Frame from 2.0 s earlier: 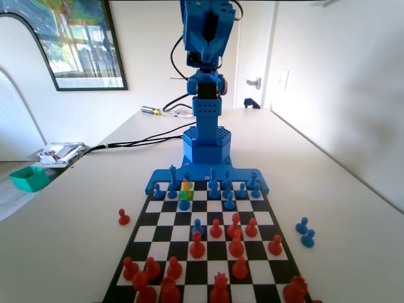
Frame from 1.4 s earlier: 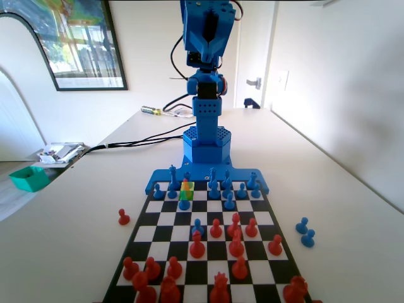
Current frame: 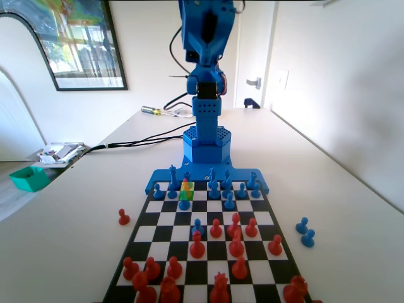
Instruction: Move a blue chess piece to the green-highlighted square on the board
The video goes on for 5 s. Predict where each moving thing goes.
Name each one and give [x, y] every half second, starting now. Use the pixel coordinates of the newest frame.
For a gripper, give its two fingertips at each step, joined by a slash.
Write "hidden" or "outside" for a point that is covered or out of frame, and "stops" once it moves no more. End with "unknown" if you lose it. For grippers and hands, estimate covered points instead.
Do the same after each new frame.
gripper: [200, 80]/[200, 80] [175, 112]/[175, 112] [174, 165]/[174, 165] [186, 179]/[194, 180] [189, 185]/[196, 185] [186, 186]/[194, 186] [183, 186]/[190, 186] [183, 191]/[190, 191] [183, 194]/[190, 195] stops

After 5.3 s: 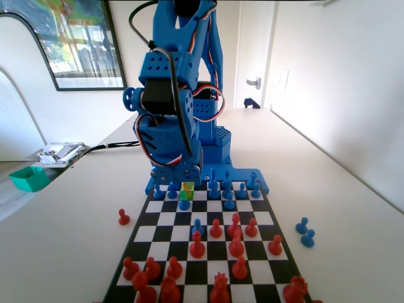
red chess knight: [186, 188] [186, 187] [185, 181] [158, 169] [119, 172] [112, 197] [115, 206] stops
gripper: [183, 195]/[188, 195] [184, 193]/[185, 193] [184, 183]/[185, 183] [167, 172]/[168, 172] [118, 170]/[119, 170] [112, 202]/[113, 202] [118, 210]/[119, 210] [121, 206]/[128, 208] [125, 169]/[131, 167] [180, 160]/[185, 157] [200, 170]/[204, 164]

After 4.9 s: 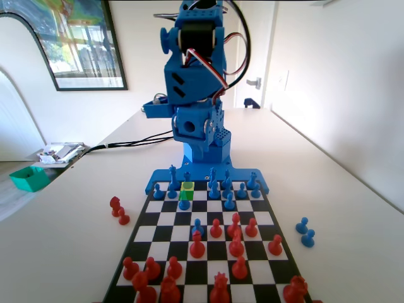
blue chess rook: [187, 181] [187, 181] [187, 181] [187, 181] [187, 181] [186, 181] [184, 182] [184, 184] [184, 186] [184, 188] [185, 190]
gripper: [200, 169]/[204, 164] [192, 181]/[198, 175] [188, 185]/[194, 180] [185, 191]/[191, 185] [186, 193]/[190, 188] [186, 195]/[187, 193] [185, 197]/[187, 195] [183, 199]/[185, 197] [183, 202]/[185, 200] [181, 207]/[184, 205] [182, 209]/[186, 205]

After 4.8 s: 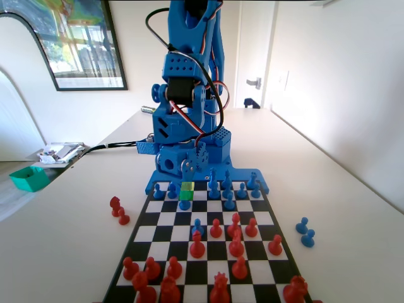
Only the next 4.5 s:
gripper: [181, 209]/[185, 205] [183, 209]/[188, 205] [185, 210]/[191, 204] [186, 208]/[191, 202] [187, 203]/[192, 197] [183, 199]/[189, 193] [185, 170]/[190, 166] [190, 114]/[190, 114] [199, 87]/[199, 87] [203, 76]/[203, 76]

